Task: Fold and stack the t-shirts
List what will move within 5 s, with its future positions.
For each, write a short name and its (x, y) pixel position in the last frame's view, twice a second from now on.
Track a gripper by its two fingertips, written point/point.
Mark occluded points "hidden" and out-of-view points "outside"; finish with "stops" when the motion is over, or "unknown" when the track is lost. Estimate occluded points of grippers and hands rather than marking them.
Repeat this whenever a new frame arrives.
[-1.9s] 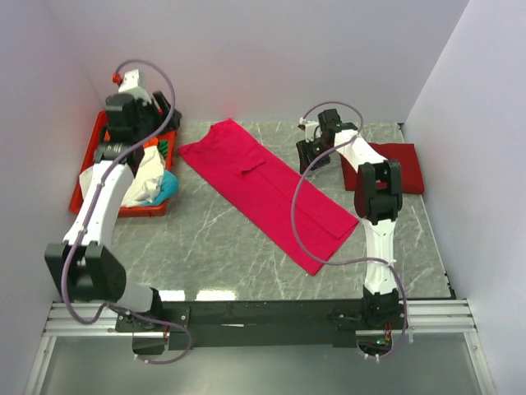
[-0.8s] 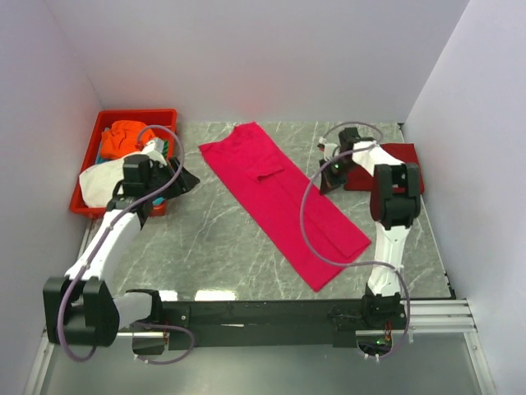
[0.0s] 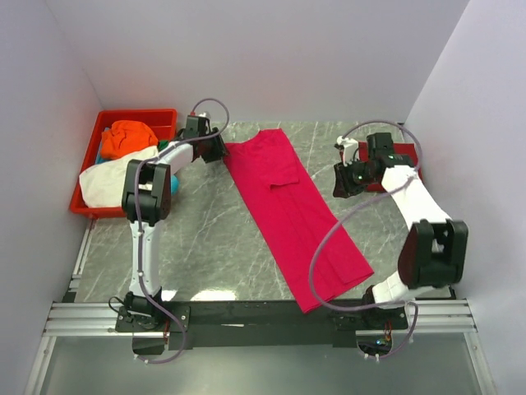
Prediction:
bright pink t-shirt: (293, 217) (286, 211) (281, 208) (279, 206) (279, 206) (279, 206) (277, 204) (276, 204) (274, 194) (270, 182) (267, 176)
robot's left gripper: (222, 159)/(230, 155) (220, 145)/(220, 145) (197, 136)/(211, 131) (259, 182)/(270, 200) (287, 283)/(291, 303) (290, 278)/(293, 290) (285, 286)/(285, 286) (285, 285)/(285, 285) (276, 268)/(276, 268) (261, 209)/(261, 209) (247, 181)/(247, 181)
robot's right gripper: (333, 195)/(338, 193) (325, 202)/(330, 192) (317, 243)/(316, 215) (343, 258)/(337, 233) (347, 267)/(341, 243) (347, 269)/(340, 246) (341, 269)/(335, 254) (337, 266)/(332, 258) (330, 253)/(330, 253) (313, 200)/(313, 200) (295, 168)/(295, 168)

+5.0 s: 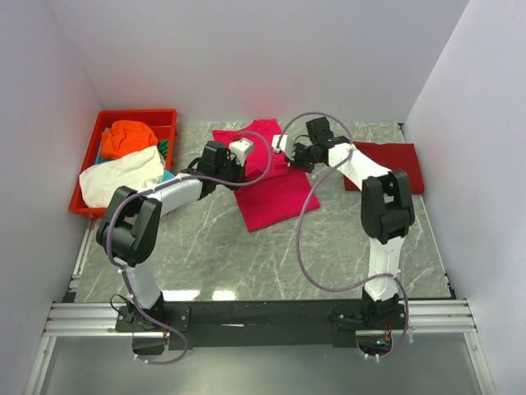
bright pink t-shirt: (267, 175) (266, 171) (266, 171) (264, 171) (263, 170) (262, 170) (264, 171) (263, 171) (265, 174) (268, 185) (270, 203)
robot's left gripper: (246, 181)/(247, 181) (240, 174)/(242, 175) (220, 149)/(234, 159) (257, 211)/(259, 227) (253, 212)/(255, 224) (252, 216)/(252, 216) (252, 221)/(252, 221) (252, 221)/(252, 221) (253, 225)/(253, 225) (256, 239)/(256, 239) (259, 259)/(259, 259)
robot's right gripper: (294, 167)/(294, 167) (289, 159)/(289, 158) (297, 162)/(302, 146) (311, 213)/(305, 196) (309, 205)/(305, 192) (307, 202)/(307, 202) (313, 219)/(308, 206) (309, 209)/(309, 207) (311, 212)/(311, 212) (315, 223)/(315, 223) (321, 242)/(321, 242)

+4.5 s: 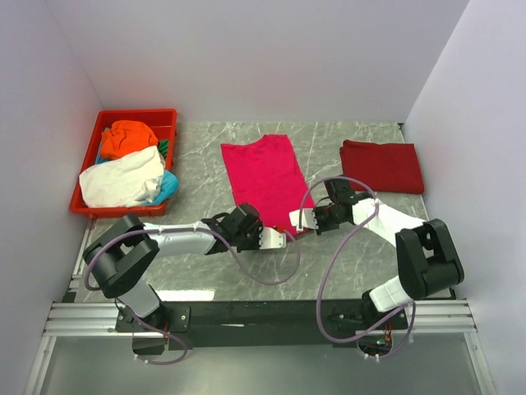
bright pink t-shirt: (268, 186) (271, 204) (273, 211) (271, 191) (268, 178) (266, 172) (263, 168) (261, 166) (261, 166) (261, 168) (262, 174)
robot's left gripper: (256, 240)/(256, 240) (259, 261)/(259, 261) (260, 268)/(260, 268) (251, 201)/(251, 201) (236, 169)/(236, 169) (232, 157)/(232, 157) (206, 143)/(226, 153) (212, 150)/(231, 148) (217, 178)/(235, 174) (206, 176)/(225, 173) (196, 188)/(217, 188)
robot's right gripper: (316, 224)/(316, 224) (322, 243)/(322, 243) (324, 251)/(324, 251) (307, 193)/(307, 193) (293, 152)/(293, 152) (286, 139)/(286, 139) (279, 139)/(291, 128) (285, 132)/(300, 127) (283, 163)/(295, 162) (285, 173)/(291, 172) (289, 183)/(290, 183)

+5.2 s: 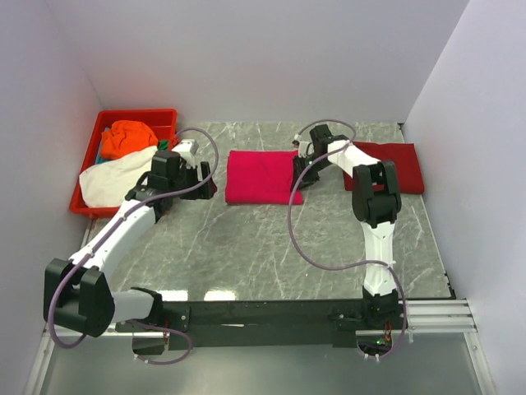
bright pink t-shirt: (263, 177) (269, 189) (274, 194) (275, 194) (275, 194) (275, 194) (275, 194) (273, 195) (274, 194) (288, 186) (320, 171)
robot's right gripper: (292, 192)/(292, 192) (300, 206)/(300, 206) (304, 208)/(307, 208) (308, 195)/(317, 194) (309, 186)/(321, 185) (308, 184)/(321, 184) (307, 180)/(320, 181) (290, 182)/(302, 182) (296, 184)/(296, 184) (311, 168)/(311, 168) (333, 154)/(333, 154)

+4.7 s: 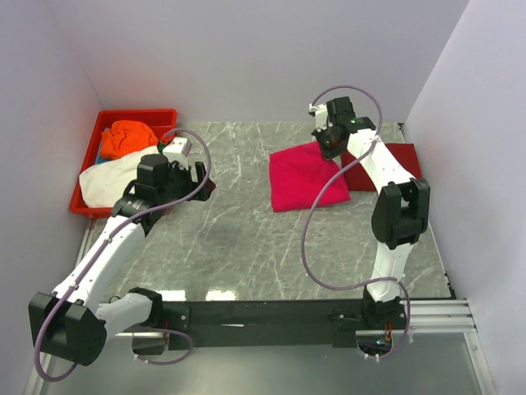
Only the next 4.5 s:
bright pink t-shirt: (307, 177) (332, 165) (348, 158) (358, 150) (364, 144) (373, 147) (377, 155) (379, 158) stops
robot's left gripper: (193, 182)/(214, 185) (193, 181)/(215, 185) (193, 181)/(215, 185) (193, 181)/(215, 185) (193, 181)/(215, 185) (193, 181)/(215, 185) (193, 181)/(215, 185) (193, 181)/(215, 185) (190, 181)/(213, 184) (170, 175)/(198, 175)
robot's right gripper: (325, 158)/(325, 158) (342, 145)/(342, 145) (358, 136)/(358, 136) (366, 126)/(366, 126) (378, 120)/(378, 120) (389, 123)/(389, 123) (394, 133)/(394, 133) (397, 132)/(415, 124) (367, 144)/(389, 136) (353, 165)/(377, 156)

